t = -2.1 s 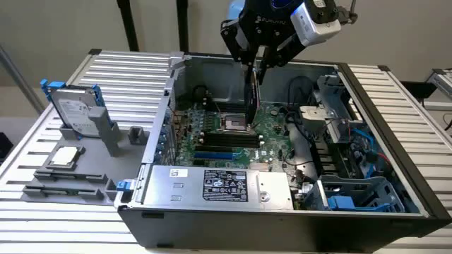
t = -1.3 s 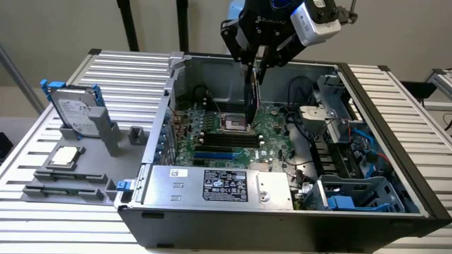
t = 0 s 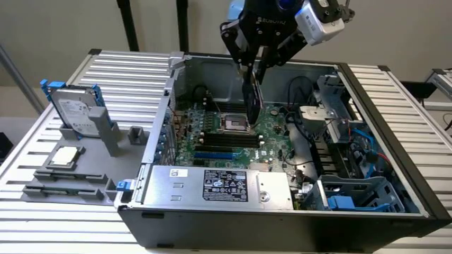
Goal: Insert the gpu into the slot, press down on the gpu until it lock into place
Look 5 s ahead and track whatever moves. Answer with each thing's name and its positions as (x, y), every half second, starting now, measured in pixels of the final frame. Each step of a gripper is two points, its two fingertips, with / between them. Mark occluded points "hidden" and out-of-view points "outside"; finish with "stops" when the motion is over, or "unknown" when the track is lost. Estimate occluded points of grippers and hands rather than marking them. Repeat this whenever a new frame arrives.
gripper: (256, 80)/(247, 80) (255, 80)/(246, 80) (254, 80)/(246, 81) (254, 81)/(245, 82) (253, 81)/(245, 83) (252, 82)/(245, 84) (252, 82)/(245, 85) (252, 83)/(245, 86) (251, 84)/(246, 87) (251, 85)/(246, 89) (251, 87)/(247, 91)

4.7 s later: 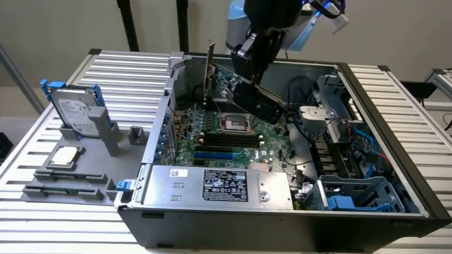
graphics card: (245, 93) (245, 95) (245, 96) (244, 99) (244, 101) (243, 103) (242, 104) (236, 109) (230, 113) (226, 117) (223, 121)
gripper: (251, 86)/(246, 90) (251, 88)/(247, 92) (251, 89)/(248, 94) (251, 91)/(248, 96) (251, 93)/(249, 98) (250, 95)/(250, 100) (248, 96)/(248, 102) (240, 98)/(240, 104) (235, 103)/(234, 109) (232, 108)/(232, 114) (230, 113)/(230, 119)

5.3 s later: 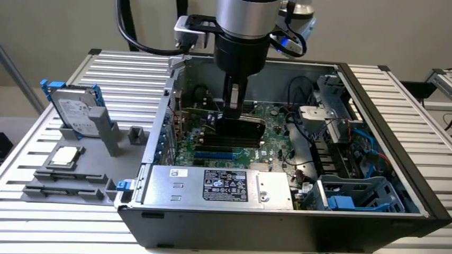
graphics card: (222, 123) (219, 127) (217, 130) (216, 132) (216, 132) (215, 133) (214, 135) (213, 137) (212, 138) stops
gripper: (229, 115)/(229, 121) (226, 119)/(225, 125) (224, 121)/(223, 127) (222, 124)/(222, 130) (222, 124)/(221, 131) (222, 125)/(221, 131) (221, 126)/(220, 133) (220, 129)/(220, 135) (219, 130)/(219, 137) stops

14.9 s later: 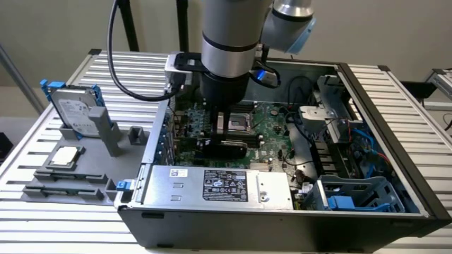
gripper: (216, 131)/(216, 141) (215, 129)/(215, 136) (213, 131)/(213, 132) (209, 134)/(209, 134) (208, 137)/(208, 137) (208, 138)/(208, 138) (208, 134)/(208, 134) (205, 131)/(205, 131) (198, 131)/(198, 131) (192, 130)/(192, 130) (189, 130)/(189, 131)

